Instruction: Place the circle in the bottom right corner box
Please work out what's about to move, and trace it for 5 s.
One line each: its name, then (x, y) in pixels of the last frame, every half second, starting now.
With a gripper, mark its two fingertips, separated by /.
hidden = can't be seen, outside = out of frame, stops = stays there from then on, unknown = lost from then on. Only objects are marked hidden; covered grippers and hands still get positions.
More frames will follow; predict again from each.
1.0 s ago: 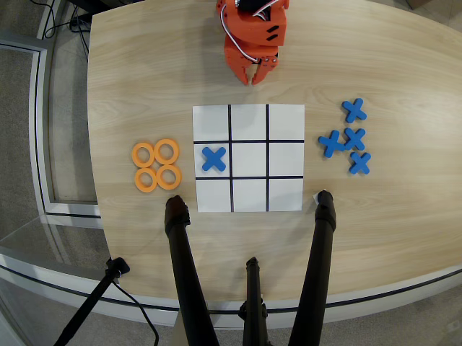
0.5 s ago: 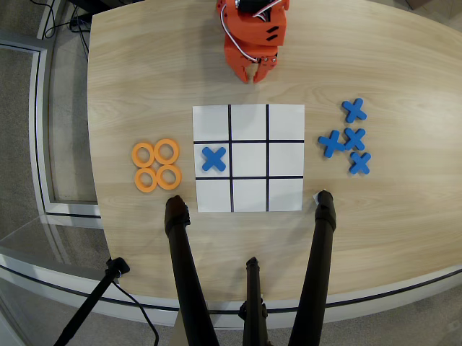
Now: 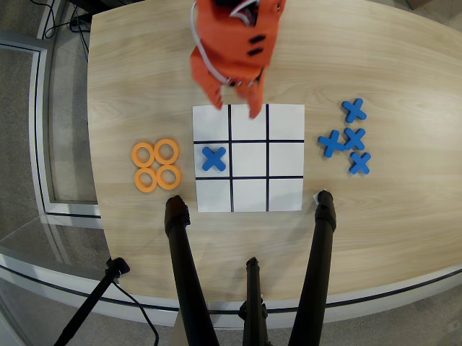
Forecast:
gripper: (221, 112)/(246, 121) (171, 146)/(192, 160) (173, 150)/(191, 163) (168, 155)/(185, 168) (170, 153)/(188, 165) (173, 150)/(190, 162) (169, 133)/(185, 146) (172, 113)/(187, 125) (173, 109)/(176, 110) (201, 118)/(204, 120) (217, 118)/(220, 120)

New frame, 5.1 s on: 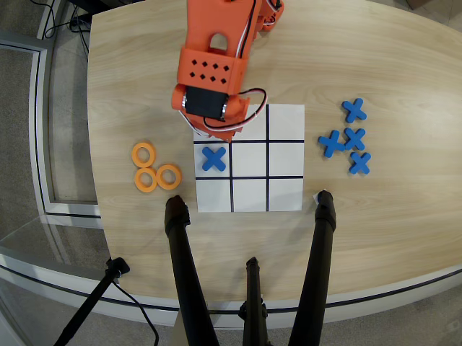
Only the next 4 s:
gripper: (218, 120)/(221, 122) (220, 124)/(222, 126) (219, 125)/(227, 130) (223, 122)/(240, 127) (242, 89)/(245, 89) (183, 43)/(184, 46) (180, 18)/(180, 21) stops

